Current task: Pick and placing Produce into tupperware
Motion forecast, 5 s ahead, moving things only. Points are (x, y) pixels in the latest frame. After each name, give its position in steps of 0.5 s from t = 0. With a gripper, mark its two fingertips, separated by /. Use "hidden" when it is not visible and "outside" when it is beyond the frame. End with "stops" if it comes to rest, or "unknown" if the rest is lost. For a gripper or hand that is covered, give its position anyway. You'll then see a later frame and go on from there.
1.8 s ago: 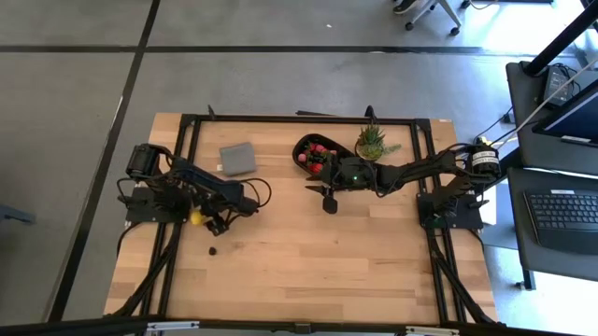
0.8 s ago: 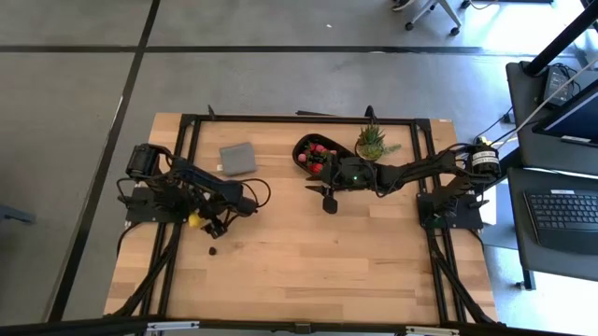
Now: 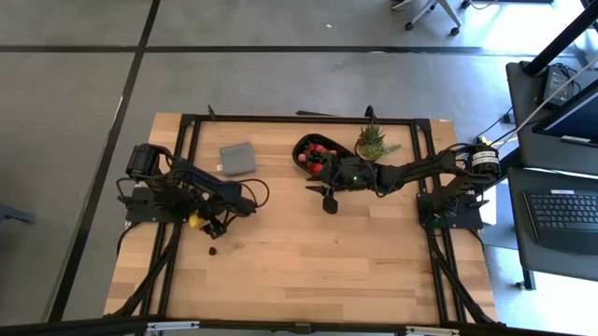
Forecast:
yellow lemon: (196, 219) (197, 220) (197, 220) (198, 220) hidden hidden (286, 199) (294, 196) (294, 196) (297, 195) (302, 190)
robot's left gripper: (192, 214)/(200, 228) (191, 218)/(197, 229) (191, 218)/(197, 228) (193, 218)/(198, 228) (219, 218)/(223, 228) (267, 206)/(267, 215) (291, 198)/(289, 207) (299, 195)/(296, 205) (299, 196)/(295, 206) (302, 195)/(298, 205) (307, 191)/(303, 201)
robot's right gripper: (306, 187)/(306, 180) (306, 187)/(306, 180) (306, 187)/(306, 180) (306, 187)/(306, 180) (306, 187)/(306, 180) (313, 204)/(314, 200) (312, 199)/(314, 196) (307, 196)/(307, 192) (307, 198)/(309, 192) (306, 199)/(310, 188) (302, 199)/(305, 187)

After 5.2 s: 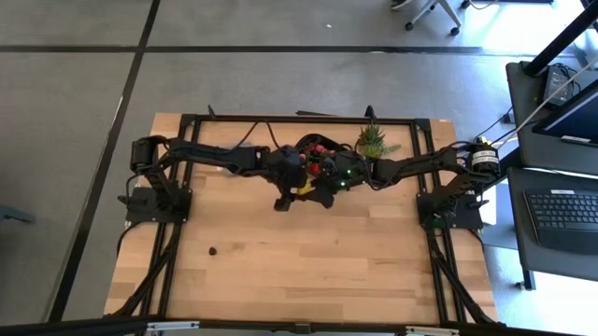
yellow lemon: (304, 188) (305, 183) (306, 179) (306, 174) (307, 171) (308, 170) (309, 170) (314, 169) (337, 161) (343, 161) (345, 167)
robot's left gripper: (309, 188)/(306, 198) (311, 182)/(308, 193) (311, 181)/(308, 192) (315, 173)/(313, 185) (311, 165)/(309, 176) (310, 164)/(309, 176) (311, 164)/(310, 177) (300, 165)/(299, 178) (291, 161)/(291, 174) (290, 161)/(290, 175) (268, 168)/(267, 182)
robot's right gripper: (302, 198)/(306, 186) (299, 190)/(304, 179) (297, 187)/(303, 177) (295, 177)/(300, 168) (296, 182)/(301, 172) (297, 180)/(301, 172) (298, 179)/(300, 173) (302, 177)/(306, 170) (332, 170)/(339, 163) (341, 164)/(352, 155) (329, 165)/(341, 153)

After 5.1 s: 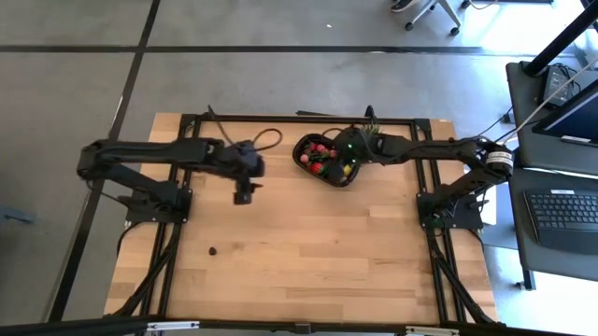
small dark blackberry: (212, 251) (212, 251) (212, 251) (212, 251) hidden hidden hidden hidden hidden hidden (307, 146)
robot's left gripper: (263, 170)/(262, 184) (234, 186)/(235, 199) (224, 217)/(227, 230) (205, 243)/(214, 252) (210, 248)/(219, 258) (207, 247)/(216, 256) (211, 248)/(219, 258) (213, 251)/(216, 254) (224, 246)/(226, 250) (281, 200)/(281, 204) (307, 143)/(309, 148)
robot's right gripper: (325, 165)/(336, 153) (305, 186)/(309, 168) (305, 184)/(310, 167) (306, 185)/(310, 167) (306, 185)/(310, 167) (301, 182)/(306, 164) (301, 181)/(306, 164) (301, 181)/(306, 164) (301, 180)/(307, 164) (331, 181)/(340, 167) (336, 179)/(347, 167)

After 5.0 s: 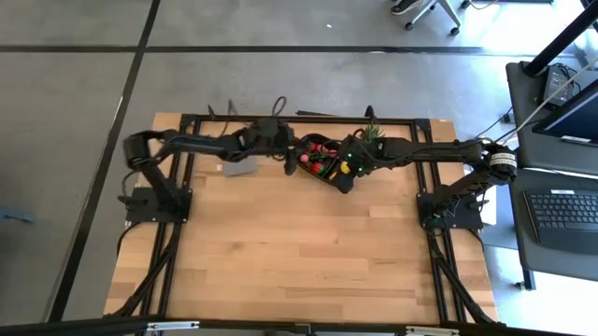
small dark blackberry: (307, 146) (317, 151) stops
robot's left gripper: (308, 143)/(310, 147) (316, 146)/(317, 150) (315, 145)/(316, 153) (283, 128)/(284, 136) (251, 139)/(252, 148) (245, 147)/(247, 156) (238, 149)/(240, 158) (233, 151)/(236, 160) stops
robot's right gripper: (336, 179)/(347, 167) (336, 179)/(347, 167) (337, 179)/(348, 167) (333, 165)/(342, 150) (346, 156)/(354, 139) (363, 161)/(371, 144) (375, 166)/(381, 149) (380, 168)/(386, 152) (379, 169)/(386, 153) (380, 168)/(387, 151) (378, 173)/(384, 157)

